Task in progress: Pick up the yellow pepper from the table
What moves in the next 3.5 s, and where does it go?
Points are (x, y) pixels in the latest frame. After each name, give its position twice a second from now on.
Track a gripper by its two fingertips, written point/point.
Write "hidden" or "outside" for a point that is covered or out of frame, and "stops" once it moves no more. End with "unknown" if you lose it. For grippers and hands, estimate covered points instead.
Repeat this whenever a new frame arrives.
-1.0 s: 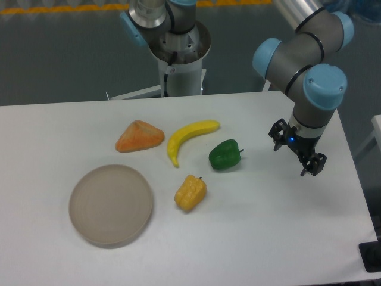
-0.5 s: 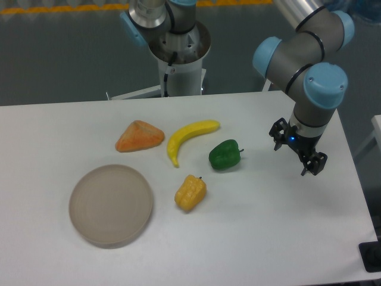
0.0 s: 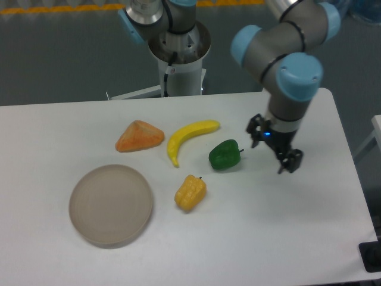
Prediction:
yellow pepper: (190, 193) (190, 193) (190, 193) (190, 193) (189, 194) (199, 195) (229, 180) (247, 166)
gripper: (280, 170)/(256, 147) (236, 175)/(211, 153) (219, 182)/(192, 164) (208, 195)/(180, 180) (203, 196)/(177, 180) (204, 193)/(196, 189) (237, 182)/(231, 178) (266, 162)/(261, 157)

